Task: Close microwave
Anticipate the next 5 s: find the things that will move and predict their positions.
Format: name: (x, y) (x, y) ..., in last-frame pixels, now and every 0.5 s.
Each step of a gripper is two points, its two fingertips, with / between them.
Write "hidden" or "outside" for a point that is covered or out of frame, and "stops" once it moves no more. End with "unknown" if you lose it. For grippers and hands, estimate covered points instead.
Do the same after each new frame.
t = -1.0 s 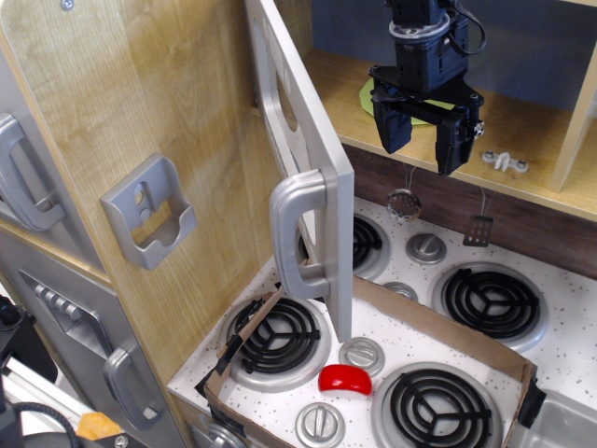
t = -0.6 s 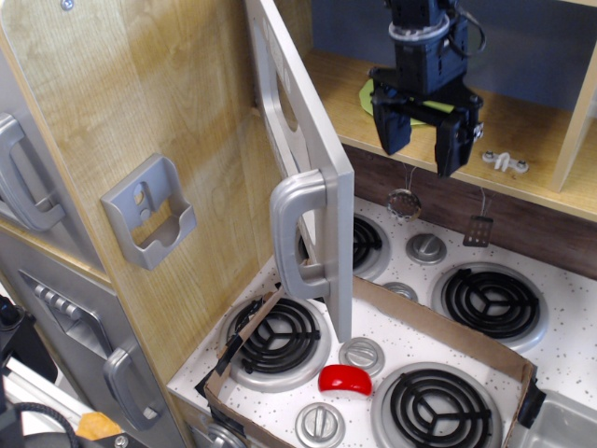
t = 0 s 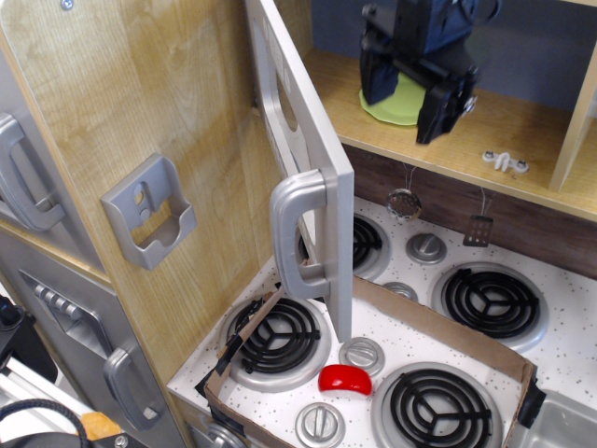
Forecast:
grey microwave door: (298, 136) (298, 136) (298, 136) (298, 136) (298, 136) (301, 136) (314, 132) (339, 122) (358, 113) (384, 98) (409, 81)
black gripper: (373, 102)/(426, 142) (372, 17)/(418, 41) outside outside (191, 71)/(253, 119) (211, 107)/(272, 148) (243, 131)/(304, 167) (289, 117)/(349, 152) (320, 99)/(379, 134) (362, 73)/(420, 107) (401, 59)/(457, 90)

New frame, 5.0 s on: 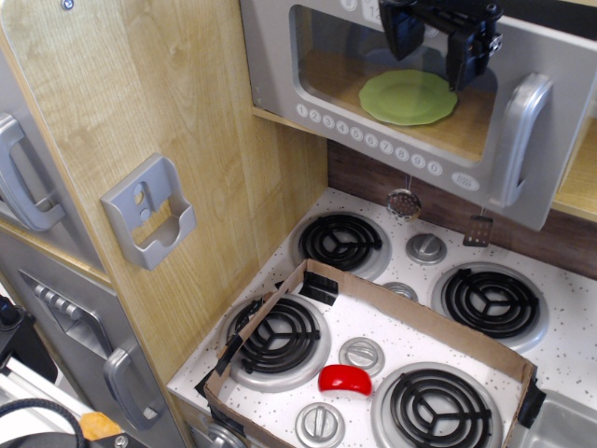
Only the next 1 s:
grey microwave door: (409, 81) (415, 73) (418, 68)
black gripper: (401, 59)/(457, 90) (419, 53)/(474, 84) (433, 52)/(487, 83)

